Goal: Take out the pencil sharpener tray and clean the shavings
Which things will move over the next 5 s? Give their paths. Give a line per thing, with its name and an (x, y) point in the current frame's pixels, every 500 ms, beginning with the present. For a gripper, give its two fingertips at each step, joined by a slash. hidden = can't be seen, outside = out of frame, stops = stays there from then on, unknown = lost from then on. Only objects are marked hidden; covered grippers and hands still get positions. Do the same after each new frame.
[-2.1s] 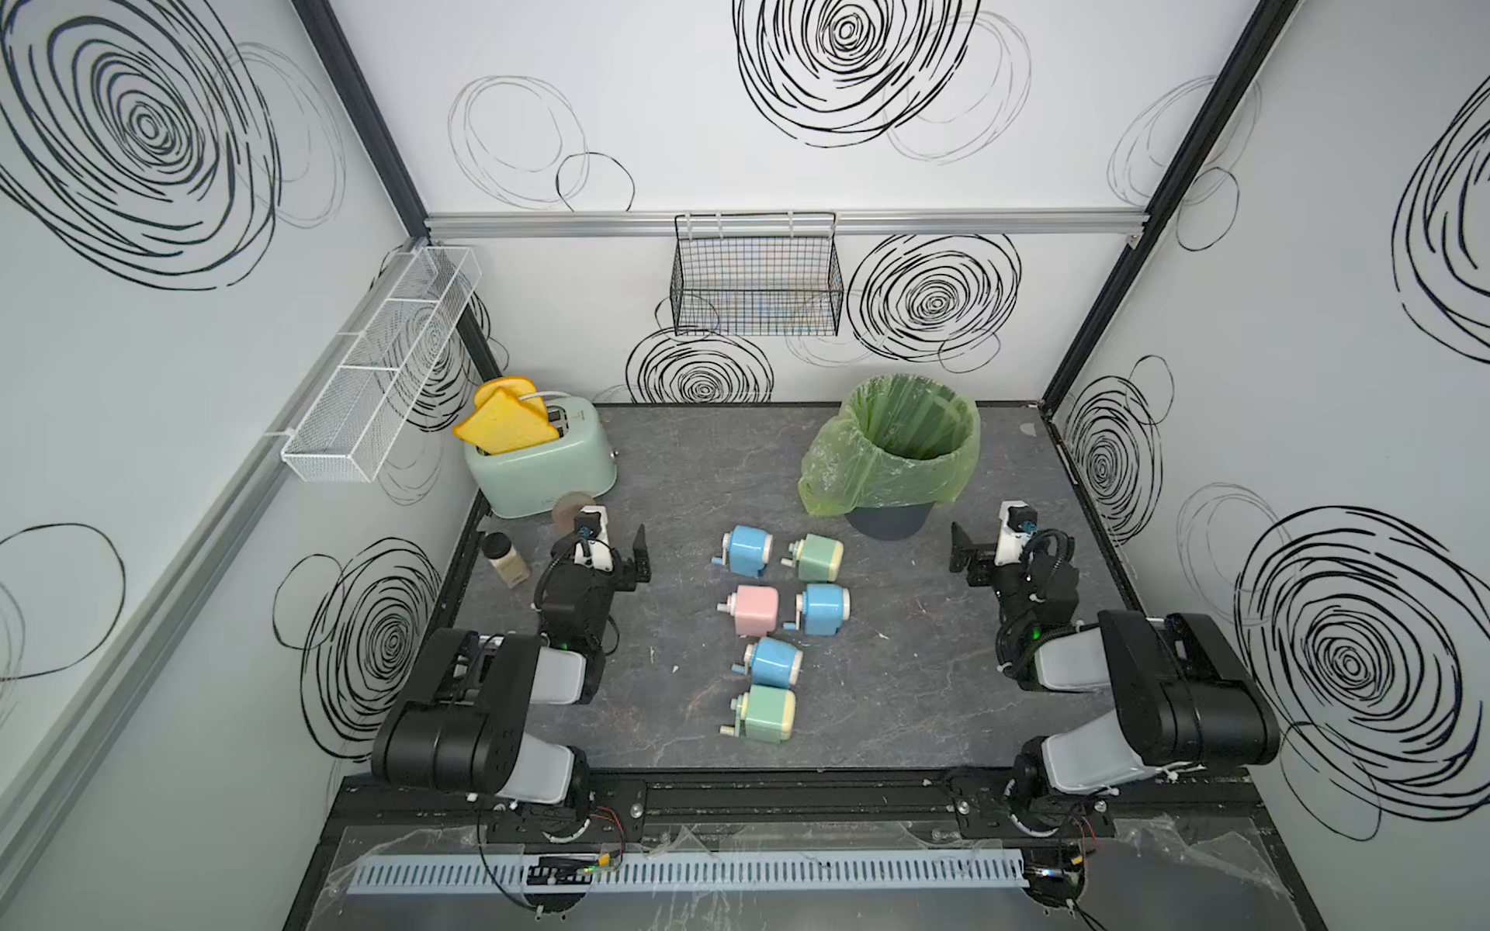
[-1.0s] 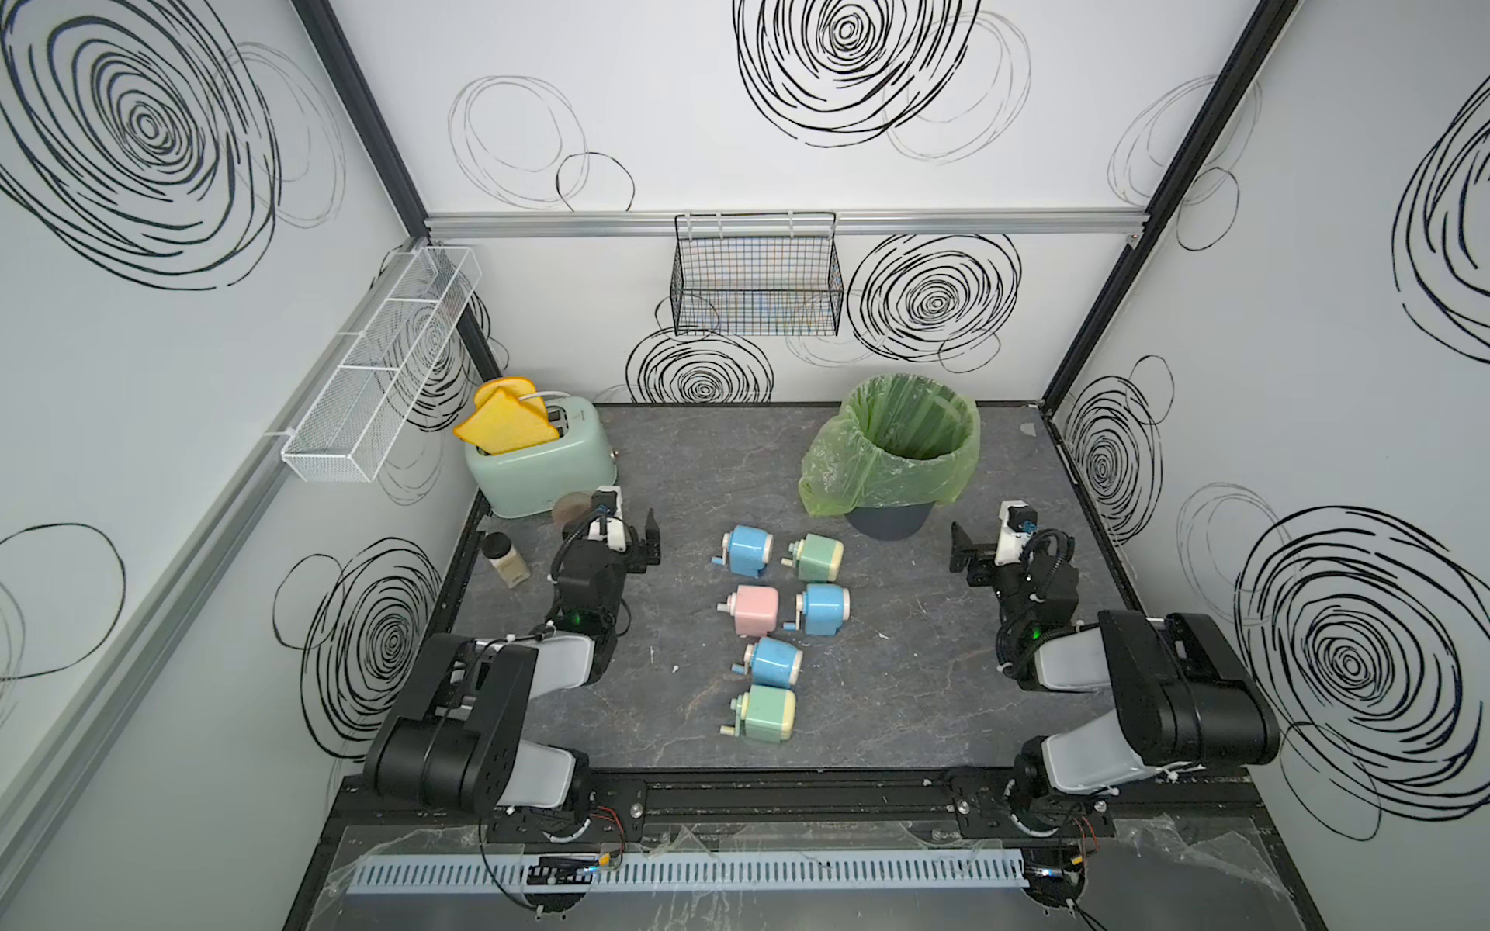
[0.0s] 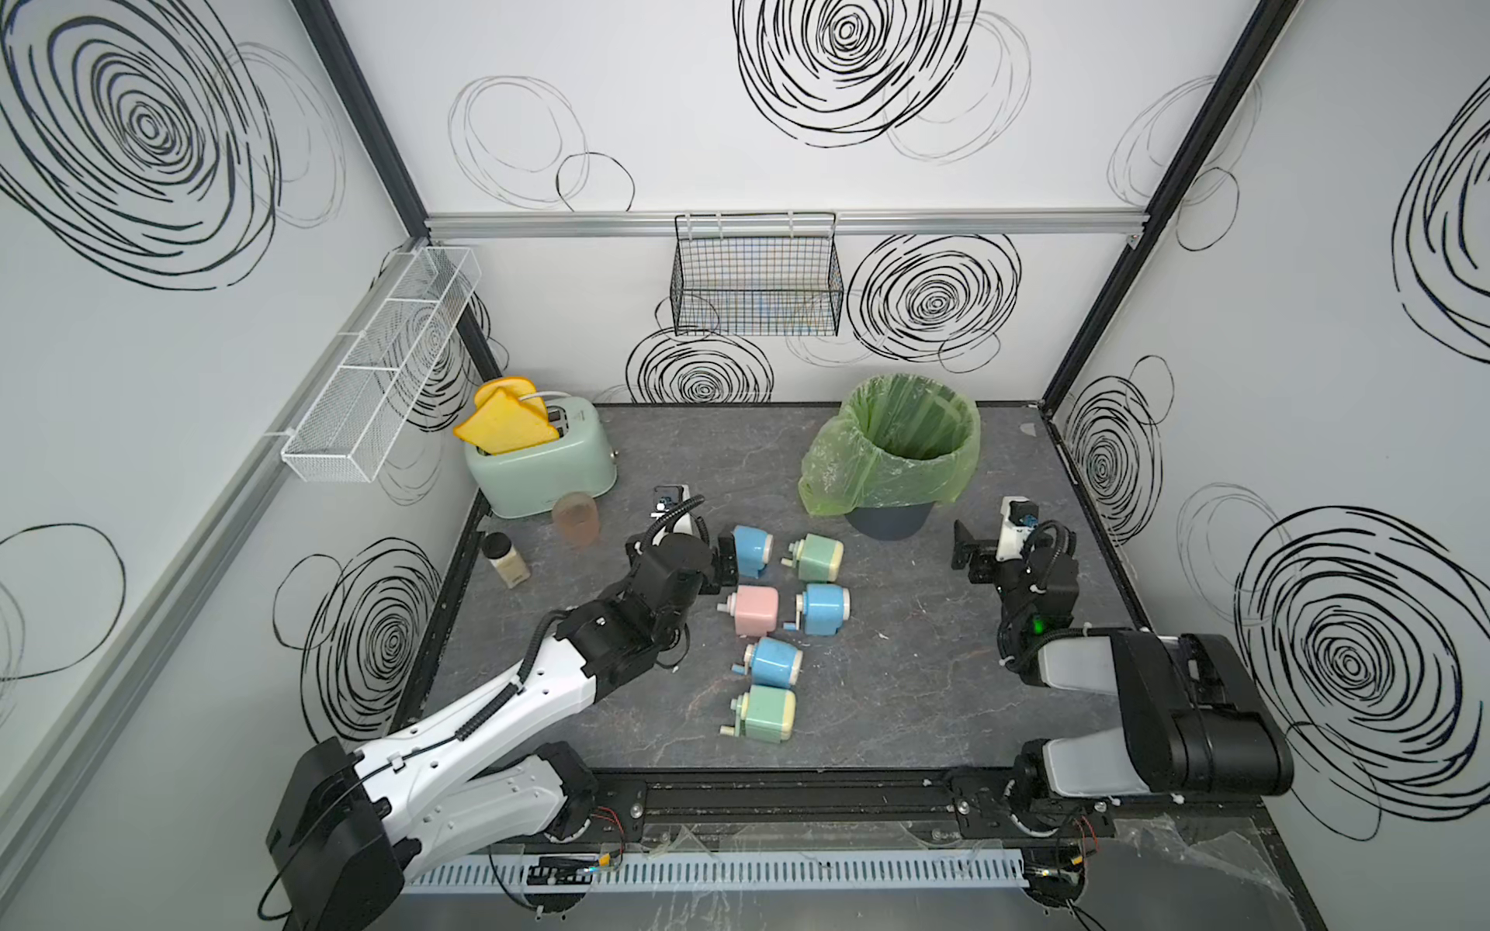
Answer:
blue pencil sharpener: (819, 610) (819, 610) (819, 610) (819, 610) (815, 610) (815, 610) (813, 603) (807, 572) (806, 590) stops
robot's left gripper: (664, 531)/(727, 530) (698, 540)/(758, 544) (710, 544)/(767, 551) (700, 547)/(754, 554) (702, 549)/(756, 555) (701, 552)/(755, 558) (706, 552)/(758, 559) (763, 523)/(799, 563) (768, 539)/(789, 602) (790, 575)/(797, 639) (794, 574)/(805, 633)
robot's right gripper: (956, 523)/(1013, 522) (916, 527)/(971, 520) (840, 606)/(873, 573) (823, 615)/(852, 577) (806, 638)/(832, 594) (808, 627)/(827, 593) (810, 625)/(824, 597) (795, 579)/(809, 549) (810, 608)/(808, 572) stops

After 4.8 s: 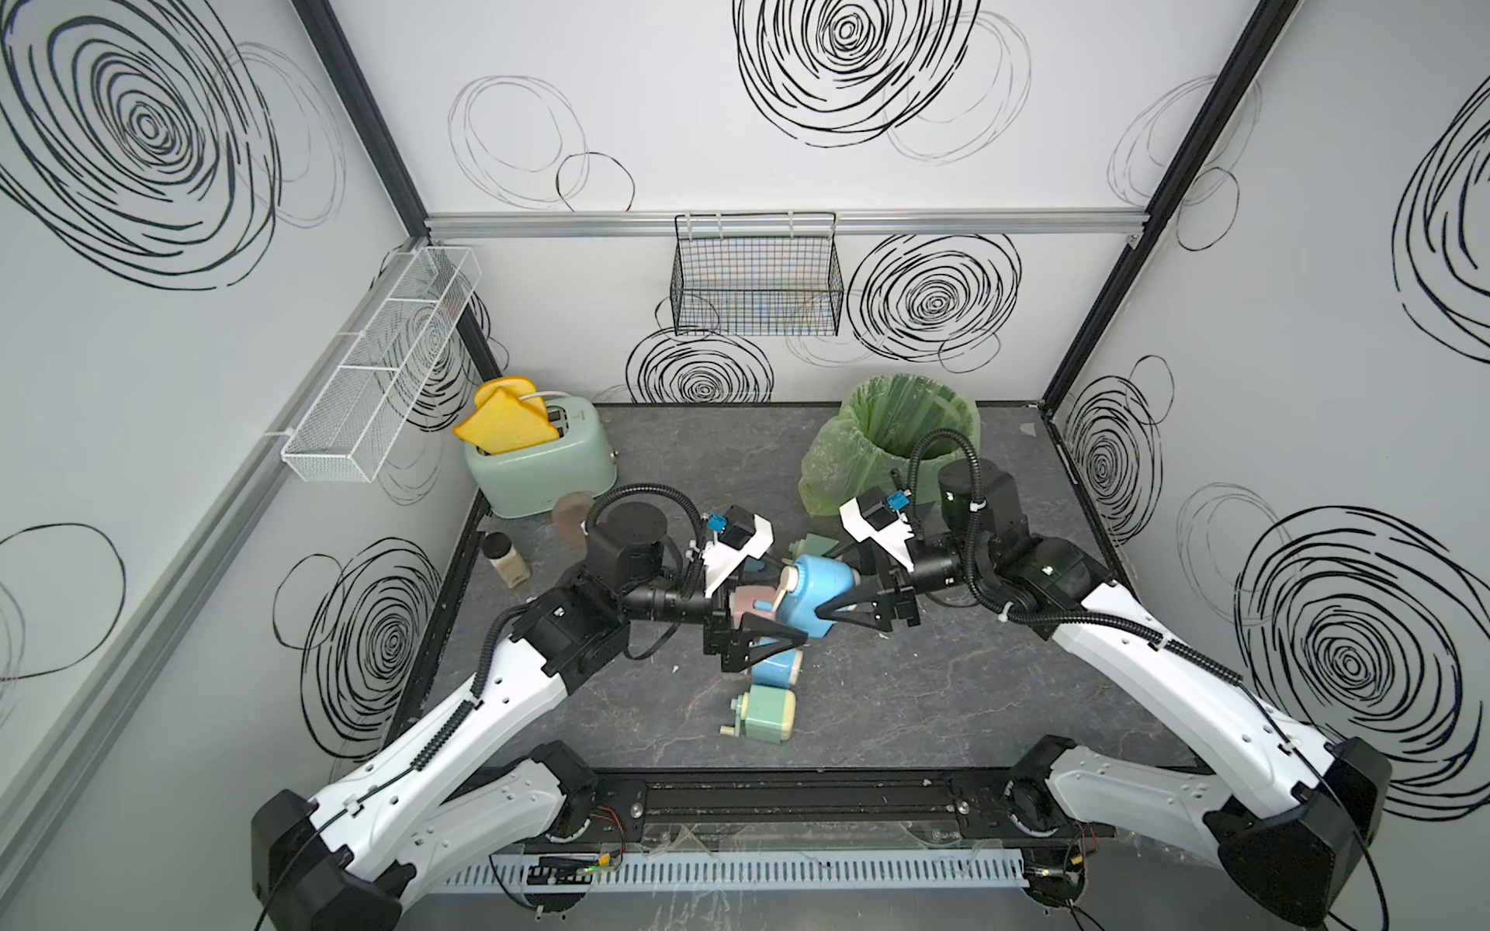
blue pencil sharpener: (812, 594) (808, 594) (782, 561) (780, 561) (778, 561) (776, 558) (772, 553) (768, 548) (765, 531) (756, 506) (749, 506)
clear blue shavings tray: hidden hidden hidden hidden hidden hidden (803, 570) (808, 567) (820, 548) (850, 493) (888, 450)
robot's left gripper: (794, 575)/(804, 639) (798, 584)/(805, 622) (773, 557)/(779, 591) (775, 558)/(774, 598) (773, 554)/(772, 596) (770, 547)/(773, 586) (768, 548)/(773, 586) (764, 544)/(768, 582) (758, 529)/(767, 563) (742, 497)/(762, 521) (736, 508)/(759, 532)
robot's right gripper: (817, 611)/(810, 573) (809, 613)/(803, 573) (830, 615)/(819, 551) (808, 604)/(796, 543) (797, 608)/(781, 547) (786, 590)/(779, 544) (797, 588)/(790, 551) (824, 584)/(816, 547) (830, 579)/(825, 545) (848, 493)/(864, 466) (888, 449)/(915, 431)

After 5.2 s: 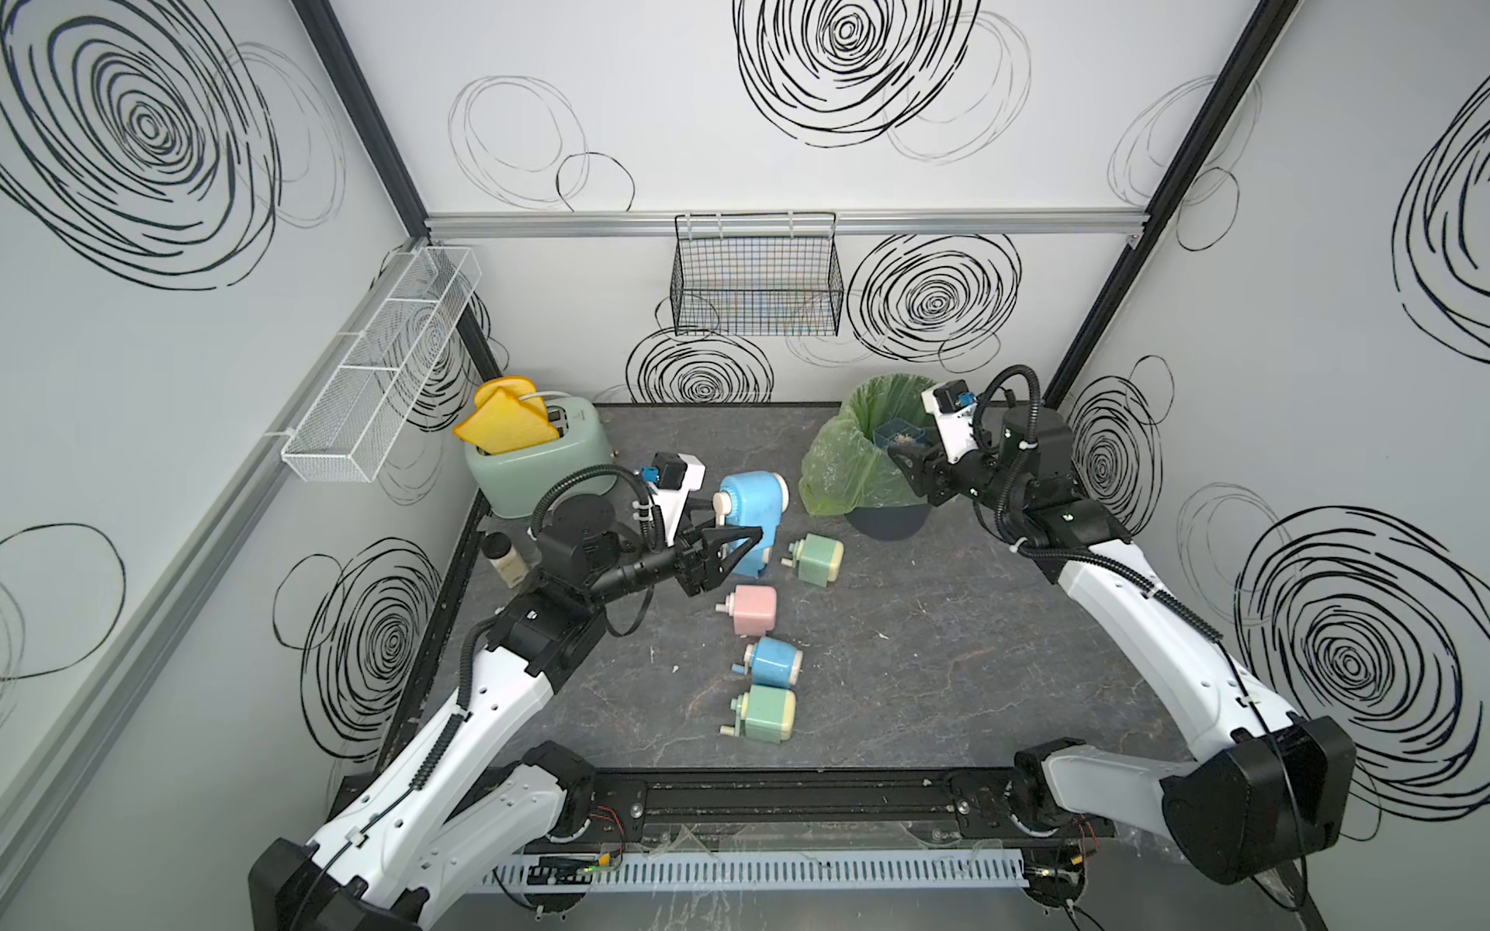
clear blue shavings tray: (901, 442) (943, 421) (920, 426) (896, 431) (884, 440) (880, 452) (881, 452) (877, 451) stops
robot's right gripper: (893, 449)/(921, 433) (935, 416)/(969, 397) (920, 430)/(943, 401) (934, 445)/(949, 413) (937, 447)/(944, 414) (946, 437)/(947, 404) (951, 421)/(949, 388) (948, 433)/(945, 401) (937, 434)/(935, 401) stops

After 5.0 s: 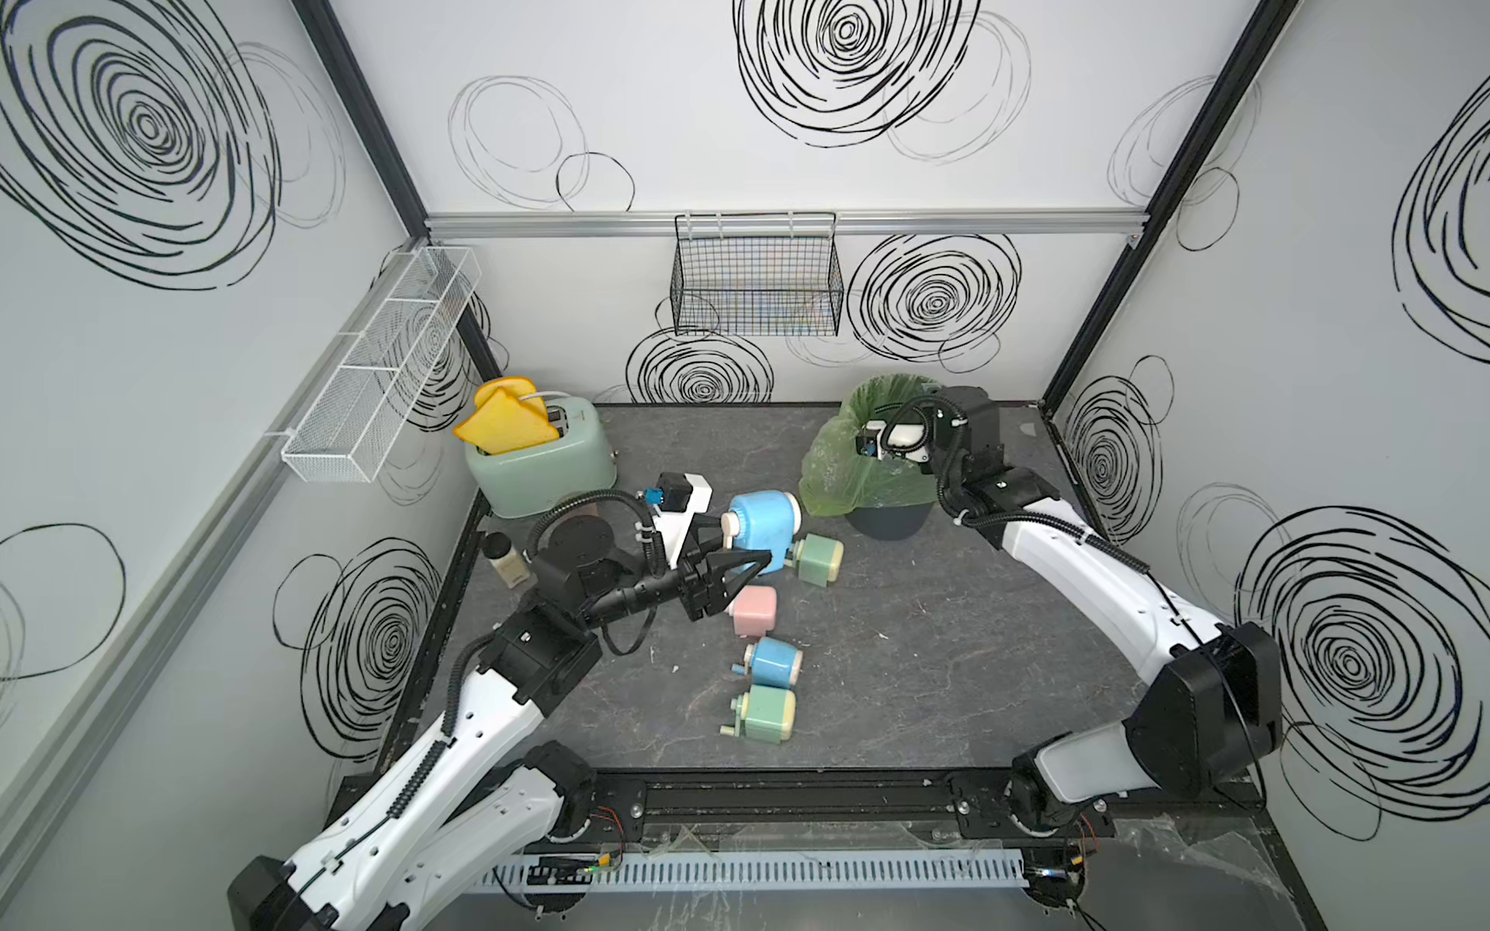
clear blue shavings tray: (873, 440) (879, 439) (885, 437) (887, 435) (882, 432) (880, 424) (956, 404) (912, 483) (893, 545) hidden hidden
robot's left gripper: (747, 527)/(768, 556) (747, 527)/(768, 556) (746, 527)/(767, 556) (747, 529)/(769, 558) (748, 531)/(770, 559) (752, 531)/(774, 559) (754, 528)/(775, 555) (775, 507)/(785, 540) (776, 510)/(778, 552) (770, 513)/(776, 550) (776, 528)/(784, 563)
robot's right gripper: (936, 424)/(937, 392) (936, 422)/(937, 390) (937, 422)/(938, 390) (932, 422)/(934, 390) (937, 421)/(940, 389) (933, 420)/(943, 387) (947, 414)/(977, 386) (908, 507)/(933, 475) (896, 568)/(907, 534) (921, 564)/(947, 556) (985, 566)/(1016, 578)

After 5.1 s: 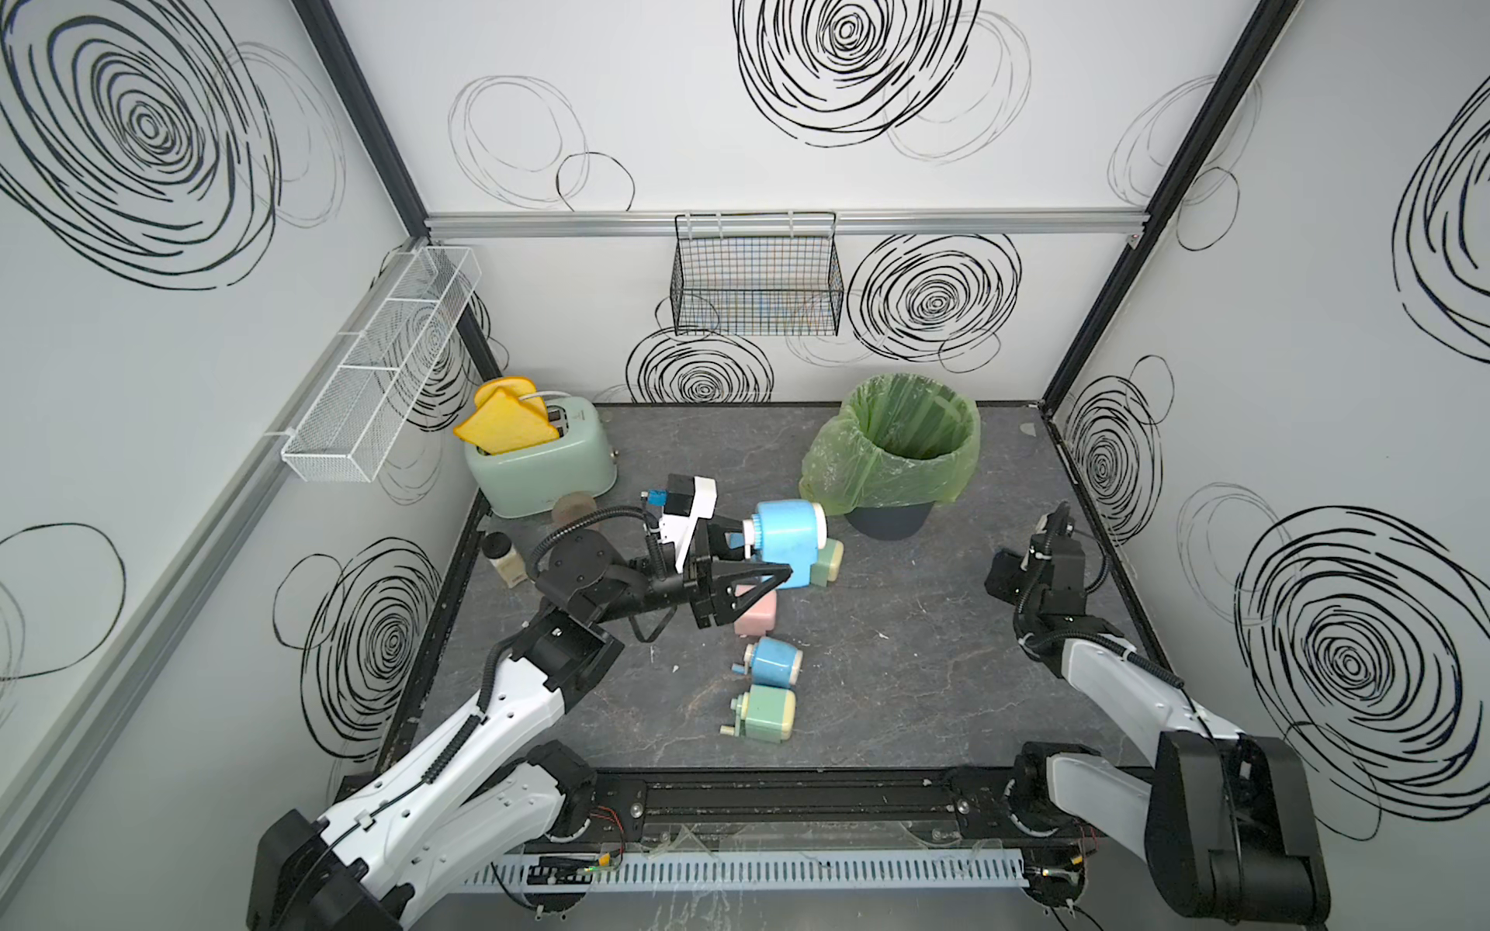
blue pencil sharpener: (787, 540) (796, 547) (799, 548) (803, 547) (824, 589) (845, 632) (850, 639) (859, 602) (913, 580) (987, 573) (1005, 547)
robot's left gripper: (779, 535)/(788, 569) (789, 541)/(798, 573) (792, 545)/(801, 577) (797, 543)/(806, 572) (816, 576)/(821, 609) (841, 621)/(836, 662) (844, 631)/(840, 674) (832, 602)/(837, 662) (735, 509)/(764, 549) stops
robot's right gripper: (999, 558)/(1031, 572) (1022, 552)/(1053, 566) (1024, 552)/(1063, 570) (1004, 513)/(1063, 531) (945, 548)/(979, 527) (893, 648)/(880, 579) (851, 663)/(835, 598) (841, 627)/(838, 589) (926, 547)/(952, 545) (969, 560)/(1004, 572) (1004, 527)/(1037, 541)

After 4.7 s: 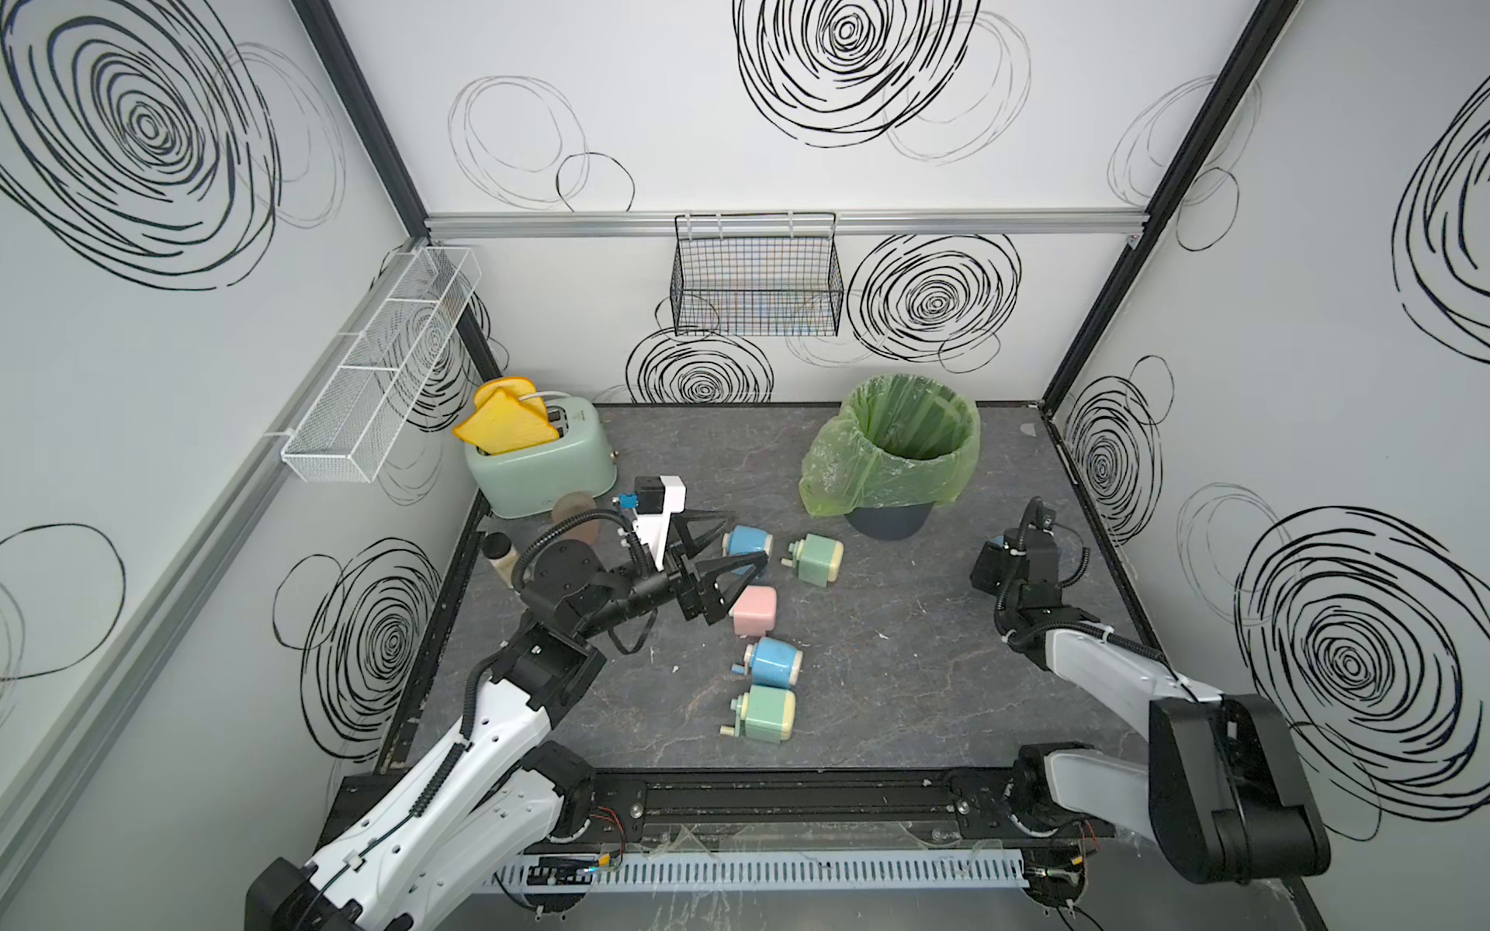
robot's right gripper: (988, 550)/(1022, 563) (1000, 527)/(1033, 541) (999, 523)/(1035, 537) (992, 521)/(1041, 536) (1004, 486)/(1061, 509) (998, 483)/(1047, 507) (991, 495)/(1033, 522) (957, 482)/(1007, 495) (853, 585)/(894, 564) (819, 581)/(860, 550) (811, 576)/(845, 541)

